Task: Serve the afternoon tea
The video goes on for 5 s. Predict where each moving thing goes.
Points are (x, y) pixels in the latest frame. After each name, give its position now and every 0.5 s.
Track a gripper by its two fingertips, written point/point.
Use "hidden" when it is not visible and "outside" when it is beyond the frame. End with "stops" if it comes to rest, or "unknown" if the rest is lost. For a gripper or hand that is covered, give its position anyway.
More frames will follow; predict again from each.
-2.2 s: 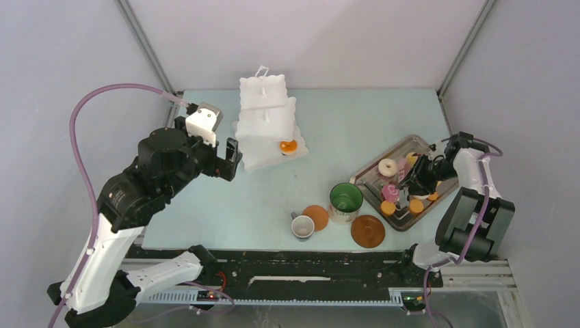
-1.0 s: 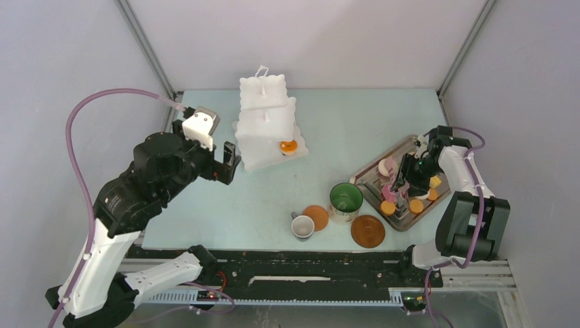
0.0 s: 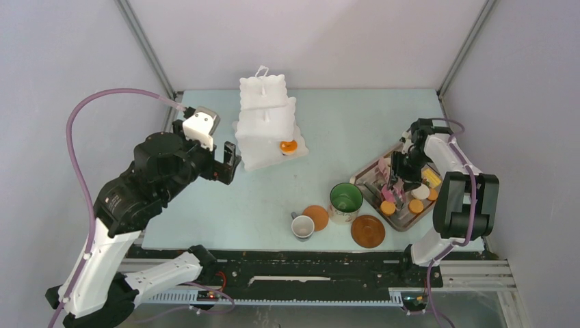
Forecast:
pink-tipped serving tongs: (393, 182) (397, 175) (360, 162) (298, 172) (275, 169) (275, 169) (281, 169) (283, 172) (286, 171) (326, 170) (375, 170)
white ring donut: (387, 166) (391, 159) (347, 139) (278, 152) (257, 151) (259, 149) (266, 152) stops
robot's left gripper: (210, 143)/(241, 157) (211, 143)/(242, 158) (208, 142)/(239, 155) (191, 137)/(225, 147) (186, 138)/(221, 148) (182, 140)/(217, 149) (183, 140)/(218, 149) (184, 139)/(219, 148) (186, 139)/(221, 148) (193, 139)/(227, 150) (201, 139)/(234, 150)
robot's right gripper: (388, 189)/(400, 192) (396, 188)/(397, 189) (366, 167)/(367, 167) (300, 184)/(300, 184) (274, 178)/(274, 177) (281, 175)/(283, 174) (286, 177)/(292, 173) (287, 180)/(295, 175) (288, 175)/(296, 169) (302, 188)/(308, 182) (362, 161)/(371, 160)

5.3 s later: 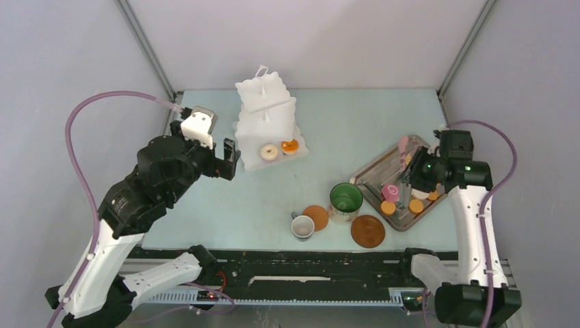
pink-tipped serving tongs: (405, 169) (420, 185) (424, 195) (419, 198) (414, 200) (412, 199) (380, 157) (314, 147) (296, 144) (300, 144) (313, 145)
round cream pastry: (420, 191) (420, 191) (420, 191) (420, 191) (419, 191) (416, 186) (374, 131) (299, 124) (279, 125) stops
robot's left gripper: (208, 140)/(240, 152) (207, 141)/(239, 152) (206, 143)/(238, 155) (204, 141)/(237, 152) (205, 140)/(237, 151) (205, 140)/(237, 151) (197, 132)/(231, 143) (185, 132)/(220, 142) stops
robot's right gripper: (398, 179)/(406, 183) (417, 193)/(423, 200) (422, 199)/(427, 209) (414, 199)/(420, 210) (410, 201)/(417, 210) (410, 204)/(412, 206) (380, 167)/(382, 168) (309, 148)/(310, 148) (299, 148)/(304, 146) (299, 150)/(307, 146) (310, 150)/(319, 146)

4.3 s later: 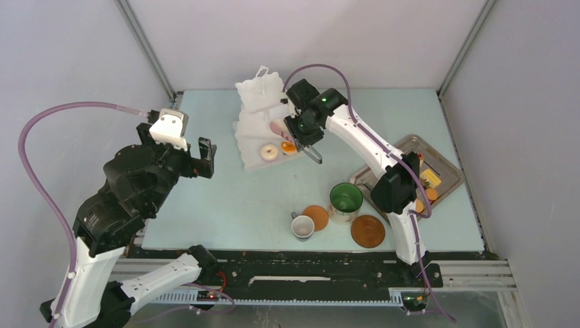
pink-tipped serving tongs: (296, 143) (309, 145) (332, 154) (372, 175) (403, 194) (398, 198) (396, 196) (388, 179) (380, 162) (363, 141) (326, 121)
pink swirl roll cake: hidden hidden (391, 193) (391, 193) (391, 193) (391, 192) (389, 188) (379, 166) (369, 143) (351, 119) (312, 103)
robot's left gripper: (179, 136)/(215, 145) (181, 136)/(217, 145) (190, 132)/(225, 142) (204, 132)/(237, 144) (209, 135)/(241, 147) (208, 134)/(241, 146) (209, 135)/(241, 147) (208, 135)/(240, 147) (202, 130)/(236, 141) (191, 123)/(227, 133) (178, 127)/(215, 134)
robot's right gripper: (299, 150)/(307, 146) (302, 149)/(311, 145) (346, 157)/(356, 154) (404, 177)/(413, 183) (400, 199)/(408, 207) (393, 204)/(402, 211) (392, 204)/(401, 211) (394, 205)/(400, 209) (398, 197)/(403, 201) (358, 147)/(363, 148) (316, 124)/(321, 123)

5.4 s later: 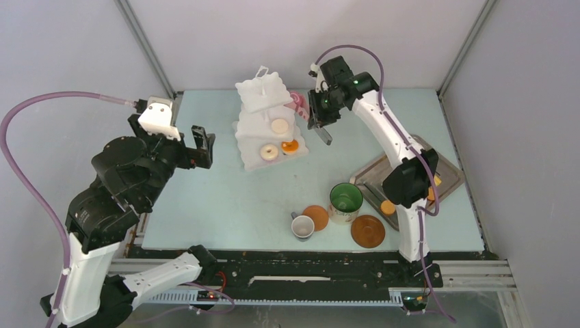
pink-tipped serving tongs: (310, 118) (301, 121) (296, 122) (295, 121) (299, 115) (318, 116) (359, 130) (430, 166) (428, 168) (423, 165) (419, 164)
pink swirl roll cake: (295, 101) (286, 107) (281, 110) (278, 111) stops
robot's left gripper: (177, 127)/(214, 134) (177, 128)/(214, 135) (174, 130)/(211, 137) (174, 130)/(211, 137) (176, 130)/(213, 137) (176, 130)/(213, 137) (184, 133)/(220, 141) (194, 137)/(228, 146) stops
robot's right gripper: (310, 128)/(315, 127) (300, 130)/(305, 129) (295, 128)/(301, 127) (294, 127)/(302, 126) (296, 123)/(305, 122) (303, 115)/(311, 114) (355, 138)/(363, 139) (430, 171)/(437, 178) (427, 170)/(433, 177) (420, 165)/(428, 171) (413, 168)/(423, 172)

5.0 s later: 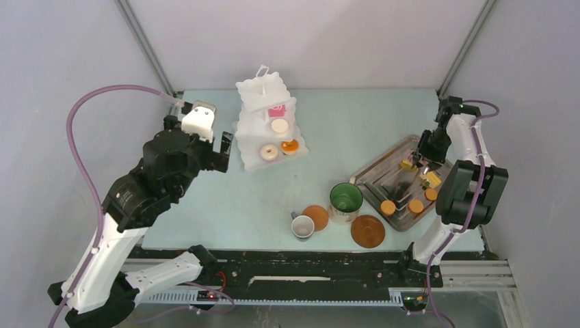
pink-tipped serving tongs: (419, 164) (419, 162) (393, 146) (368, 129) (281, 136) (261, 134) (264, 130) (268, 127) (267, 126) (273, 132) (304, 149)
round yellow cake: (410, 161) (411, 161) (379, 138) (348, 115) (254, 127) (236, 124) (242, 118) (248, 111) stops
robot's left gripper: (192, 134)/(227, 144) (188, 131)/(224, 141) (185, 130)/(221, 140) (177, 129)/(214, 136) (172, 132)/(209, 136) (164, 134)/(202, 138) (166, 136)/(203, 141) (170, 135)/(207, 141) (173, 135)/(210, 140) (173, 135)/(210, 141) (180, 136)/(216, 142)
robot's right gripper: (414, 168)/(423, 172) (416, 164)/(424, 168) (417, 162)/(424, 164) (376, 134)/(382, 136) (282, 144)/(286, 143) (263, 144)/(267, 144) (266, 133)/(271, 133) (268, 130)/(274, 130) (267, 133)/(277, 132) (273, 136)/(282, 135) (300, 160)/(308, 157)

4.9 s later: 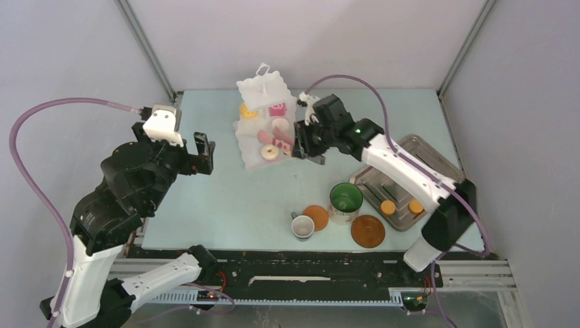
pink-tipped serving tongs: (290, 146) (394, 165) (432, 176) (436, 183) (434, 181) (431, 181) (429, 179) (429, 168) (383, 135) (303, 131) (269, 133)
yellow layered cake slice: hidden hidden (430, 178) (430, 178) (429, 179) (429, 179) (428, 177) (425, 162) (369, 121) (287, 122) (253, 126)
robot's left gripper: (178, 135)/(214, 142) (192, 136)/(227, 144) (192, 137)/(227, 146) (193, 137)/(227, 147) (194, 136)/(228, 146) (193, 136)/(227, 146) (191, 136)/(226, 146) (190, 134)/(225, 144) (180, 129)/(217, 136) (175, 129)/(213, 134) (169, 133)/(207, 137)
robot's right gripper: (293, 154)/(301, 151) (401, 168)/(411, 171) (435, 187)/(442, 196) (436, 187)/(443, 197) (434, 180)/(442, 189) (429, 181)/(438, 189) (425, 182)/(432, 188) (427, 173)/(433, 178) (380, 141)/(386, 144) (304, 142)/(309, 141) (274, 142)/(279, 141)

